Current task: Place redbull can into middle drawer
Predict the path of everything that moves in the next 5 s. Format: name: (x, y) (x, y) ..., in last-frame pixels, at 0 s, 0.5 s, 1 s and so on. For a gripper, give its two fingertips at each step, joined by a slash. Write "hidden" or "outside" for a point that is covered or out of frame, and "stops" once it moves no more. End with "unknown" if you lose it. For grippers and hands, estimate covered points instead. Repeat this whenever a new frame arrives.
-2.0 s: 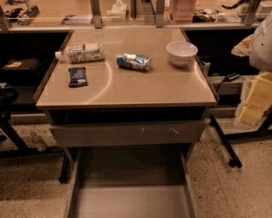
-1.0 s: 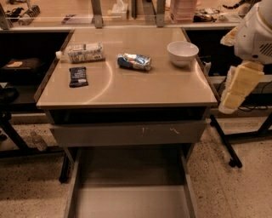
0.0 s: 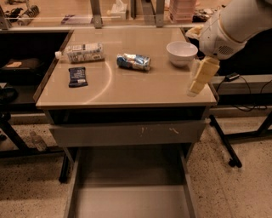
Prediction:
robot gripper with yellow padded fingers: (191, 95)/(186, 34) (183, 92)/(180, 33) (178, 89)/(176, 32) (170, 82)/(166, 36) (162, 77)/(159, 37) (157, 78)/(156, 42) (148, 79)/(149, 46) (140, 77)/(140, 45) (132, 75)/(132, 44) (135, 78)/(136, 48) (134, 78)/(136, 52)

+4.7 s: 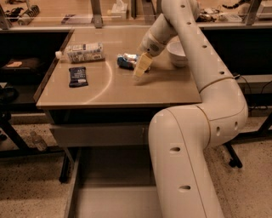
crushed blue and silver Red Bull can: (134, 62) (134, 62) (133, 64) (132, 65) (132, 64) (138, 59) (147, 56) (158, 55) (167, 65) (173, 83) (173, 102)
robot gripper with yellow padded fingers: (136, 79)/(137, 50) (133, 77)/(135, 54) (132, 75)/(134, 57) (131, 73)/(134, 59) (131, 72)/(134, 59) (137, 68)/(140, 52) (146, 65)/(149, 48) (157, 66)/(158, 47) (164, 78)/(166, 56) (169, 96)/(172, 74) (169, 116)/(173, 93)

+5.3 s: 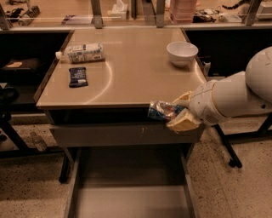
crushed blue and silver Red Bull can: (172, 112) (161, 136) (150, 155) (146, 160) (151, 161) (150, 164) (145, 171) (143, 175) (141, 178) stops
robot gripper with yellow padded fingers: (168, 126)/(172, 104) (158, 149)/(161, 129) (149, 166)/(151, 148) (145, 170)/(147, 153) (150, 171)/(152, 155) (149, 173)/(151, 157) (144, 179)/(147, 164) (141, 183)/(144, 169) (139, 186)/(142, 171) stops

